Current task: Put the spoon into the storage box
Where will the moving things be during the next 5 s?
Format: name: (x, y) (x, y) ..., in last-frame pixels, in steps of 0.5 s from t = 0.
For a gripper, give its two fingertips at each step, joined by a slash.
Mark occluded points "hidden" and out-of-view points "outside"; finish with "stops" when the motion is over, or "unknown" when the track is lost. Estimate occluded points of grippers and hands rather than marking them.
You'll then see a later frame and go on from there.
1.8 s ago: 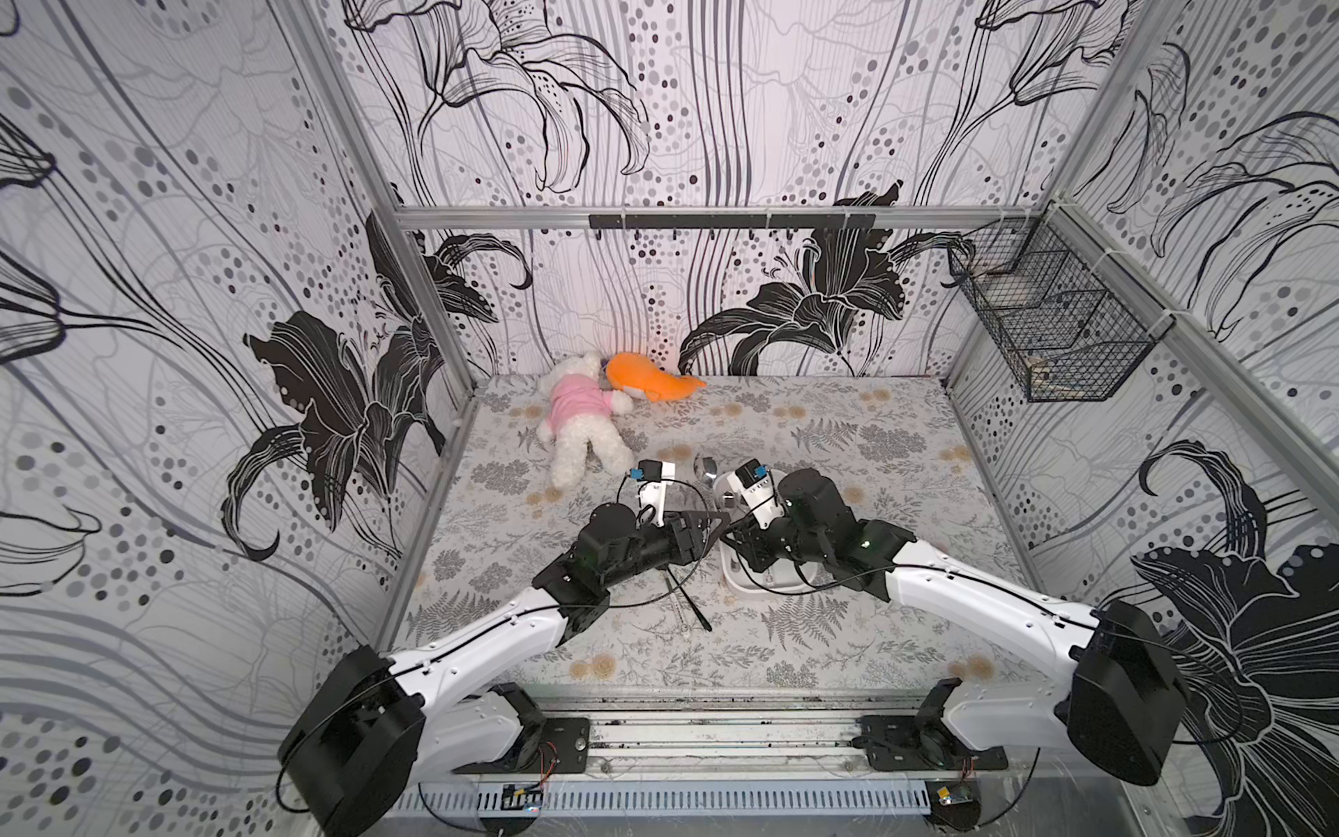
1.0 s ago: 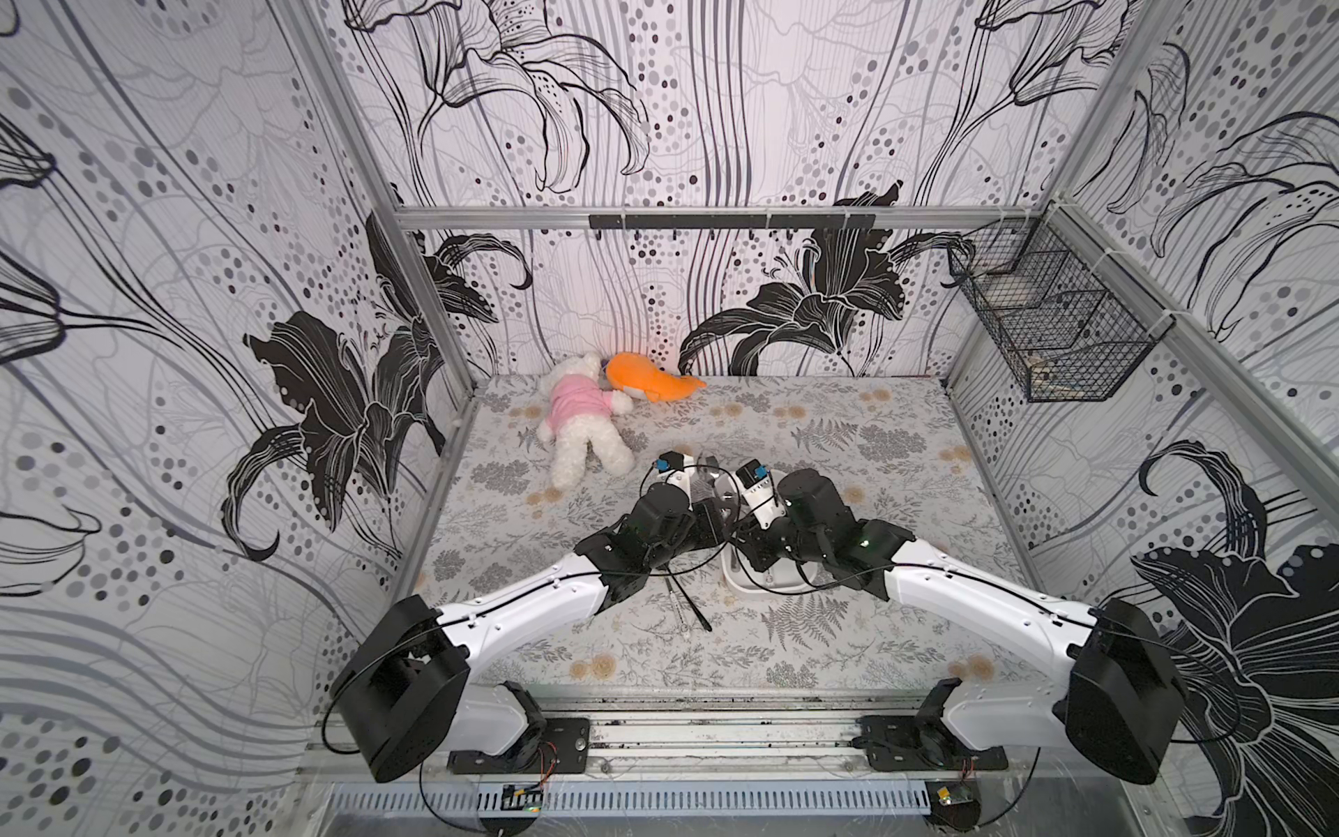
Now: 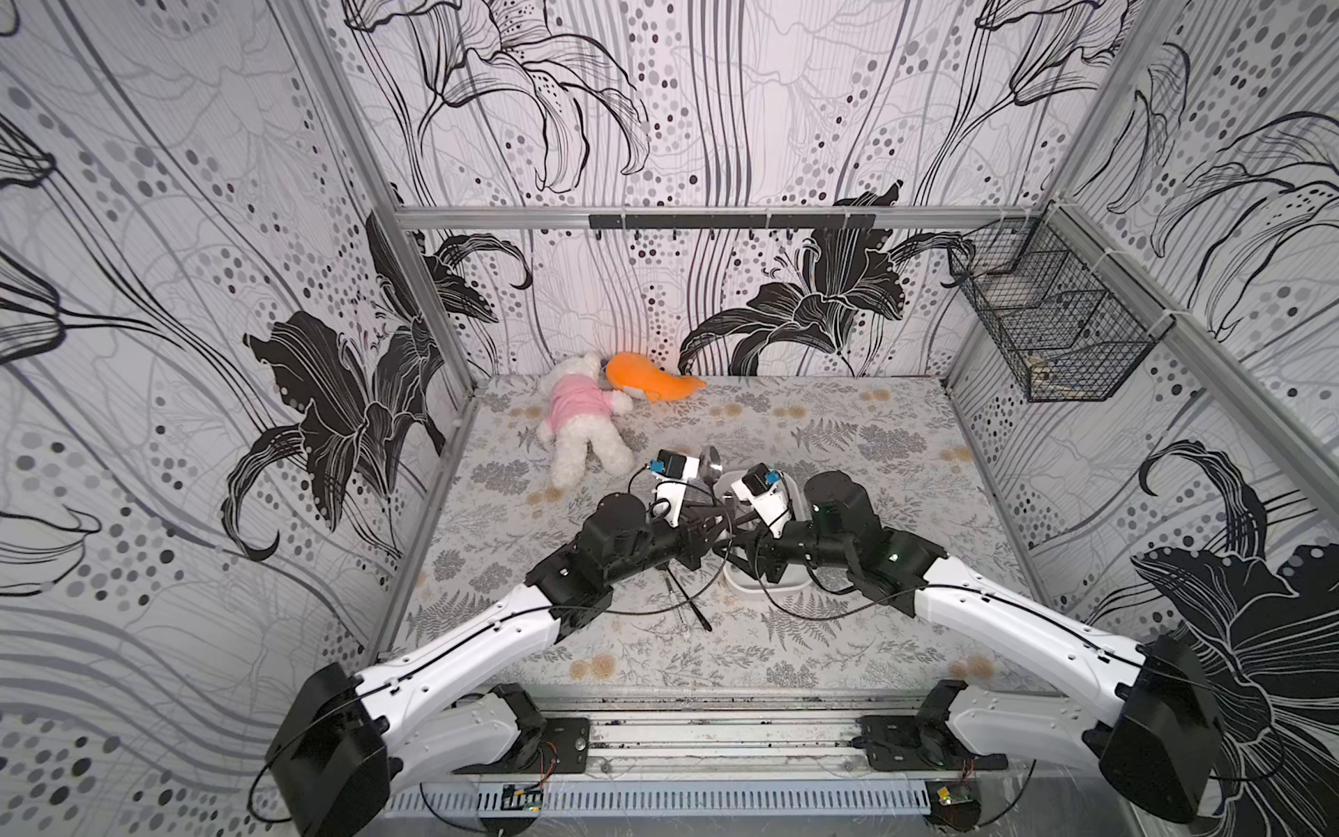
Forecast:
silver spoon: (716, 496) (718, 525) (723, 528) stops
robot's left gripper: (729, 510)/(734, 513) (735, 535)/(738, 541) (735, 534)/(741, 547) (628, 496)/(676, 499) (596, 509)/(647, 506) (597, 511)/(648, 507) (600, 513)/(652, 510) (618, 527)/(664, 523) (651, 554)/(693, 553) (647, 549)/(689, 547) (635, 564)/(676, 560)
robot's right gripper: (713, 548)/(726, 529) (708, 576)/(710, 560) (711, 573)/(712, 567) (732, 530)/(737, 528) (763, 543)/(769, 541) (773, 543)/(779, 541) (774, 541)/(785, 538) (776, 499)/(788, 497) (798, 502)/(812, 500) (809, 501)/(825, 501) (809, 499)/(827, 501)

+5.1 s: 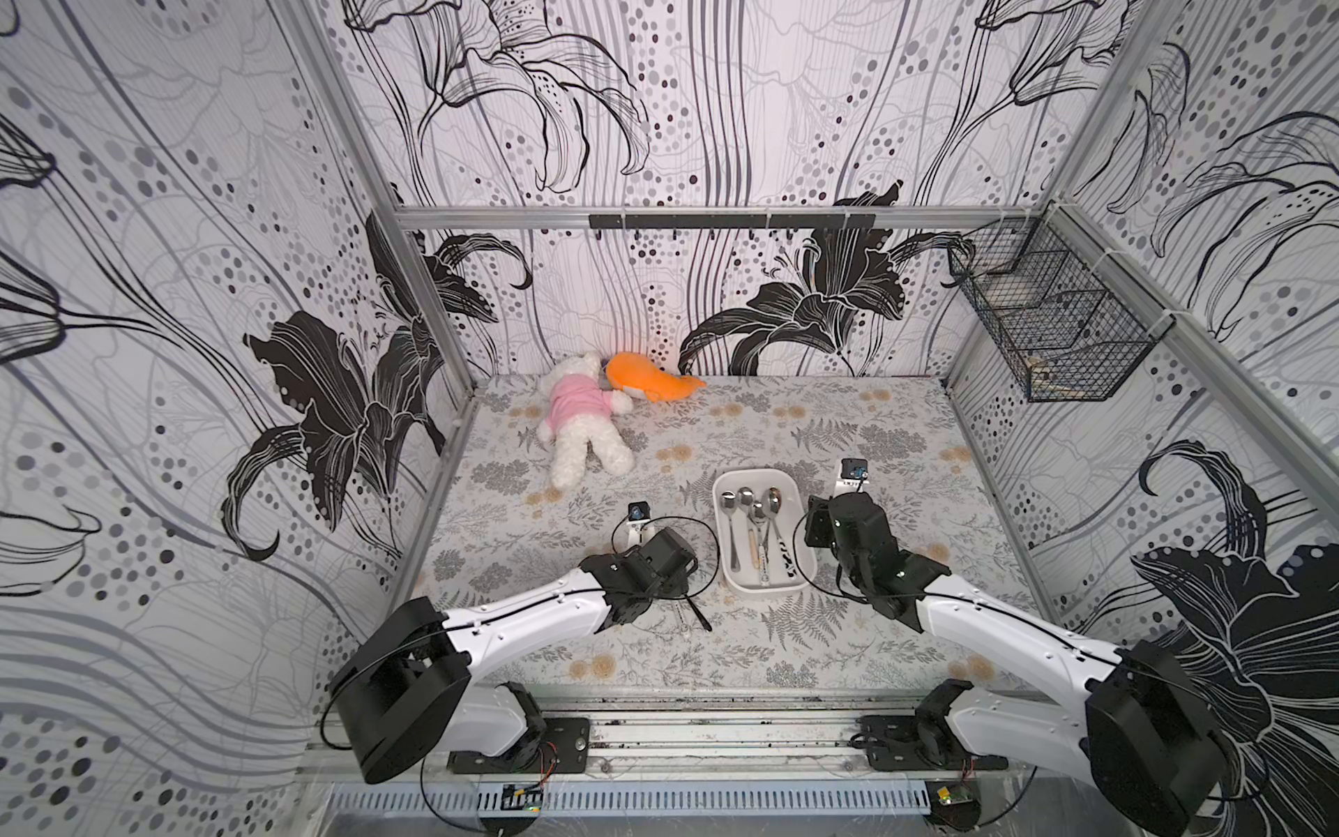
black spoon: (680, 588) (680, 588) (680, 588) (677, 585) (674, 582) (676, 568) (687, 556) stops
robot's left gripper: (637, 570)/(678, 566) (643, 591)/(678, 591) (646, 601)/(677, 602) (643, 617)/(664, 618) (647, 617)/(654, 617) (634, 603)/(642, 603) (631, 575)/(639, 575) (705, 538)/(713, 539) (752, 534)/(760, 534) (745, 543)/(753, 543) (737, 540)/(753, 541)
robot's right gripper: (810, 499)/(828, 501) (810, 499)/(828, 500) (810, 500)/(828, 502) (810, 501)/(828, 502) (810, 501)/(828, 502) (810, 501)/(828, 502) (811, 501)/(829, 502) (826, 502)/(843, 504) (837, 501)/(854, 504) stops

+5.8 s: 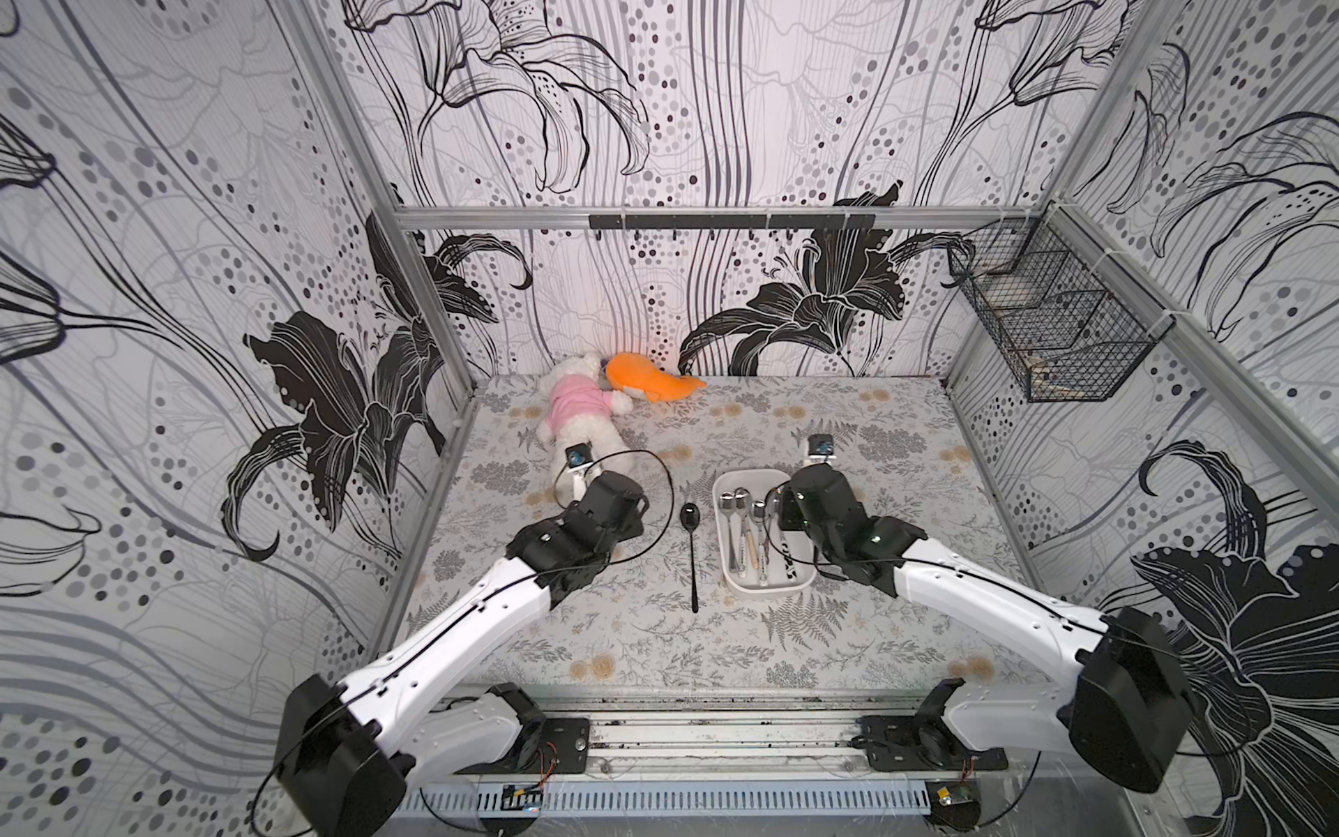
black spoon: (693, 555) (693, 555) (693, 555) (692, 553) (691, 547) (709, 519) (750, 505) (766, 534) stops
robot's left gripper: (602, 507)/(630, 499) (561, 526)/(592, 516) (559, 525)/(590, 515) (560, 526)/(592, 516) (561, 526)/(593, 516) (561, 527)/(593, 517) (561, 527)/(593, 518) (561, 528)/(594, 518) (561, 529)/(596, 519) (554, 519)/(598, 501) (534, 507)/(584, 495)
robot's right gripper: (785, 487)/(801, 488) (681, 526)/(695, 523) (683, 547)/(695, 544) (688, 549)/(695, 547) (688, 539)/(689, 539) (688, 509)/(688, 509) (762, 499)/(763, 499) (764, 526)/(765, 526) (763, 528)/(769, 528) (783, 474)/(814, 474) (874, 504)/(922, 516)

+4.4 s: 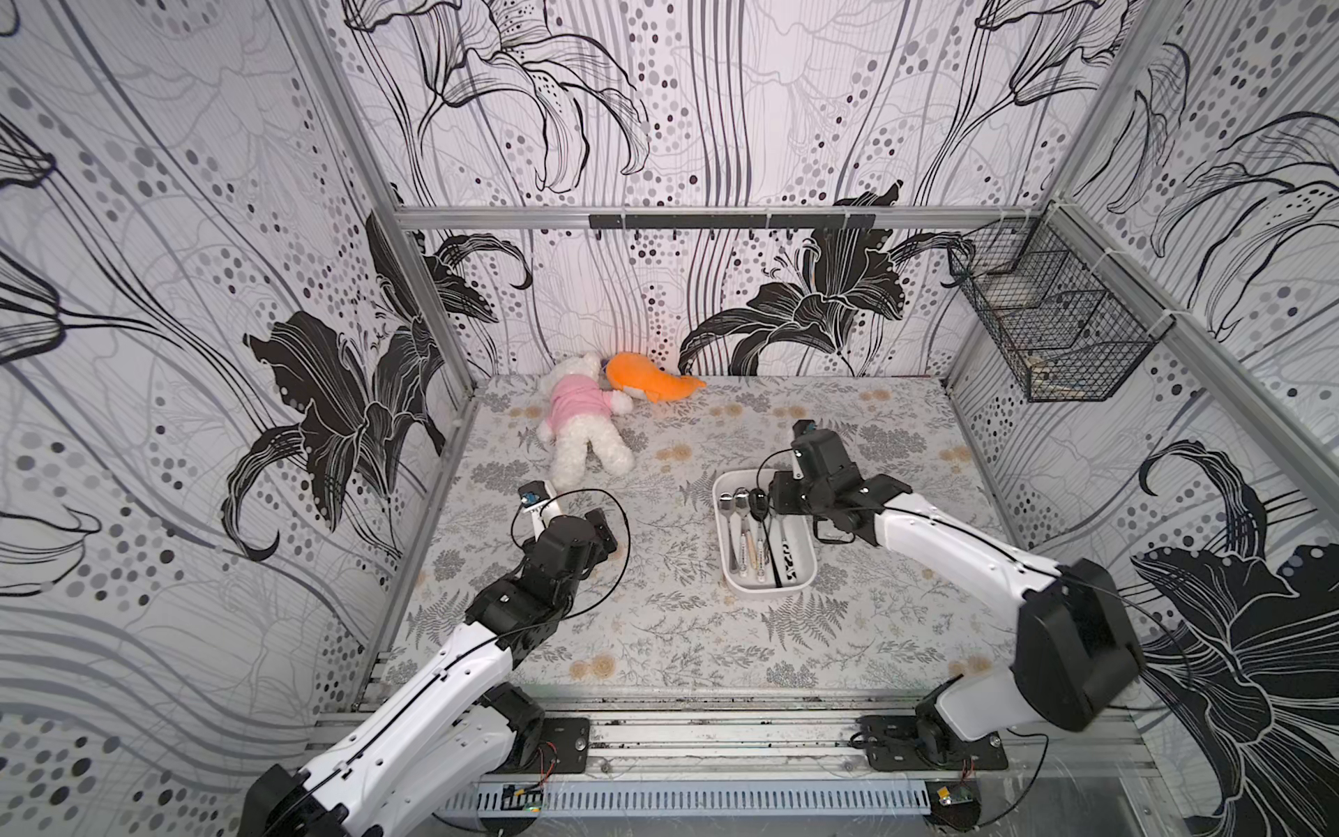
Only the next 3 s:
robot's left gripper: (559, 530)/(602, 513) (539, 507)/(588, 494) (525, 497)/(574, 489) (528, 487)/(579, 484) (528, 489)/(580, 485) (516, 487)/(567, 478) (516, 487)/(567, 478)
robot's right gripper: (771, 487)/(791, 487) (859, 501)/(904, 509) (897, 500)/(949, 519) (891, 504)/(944, 517) (876, 497)/(928, 501) stops

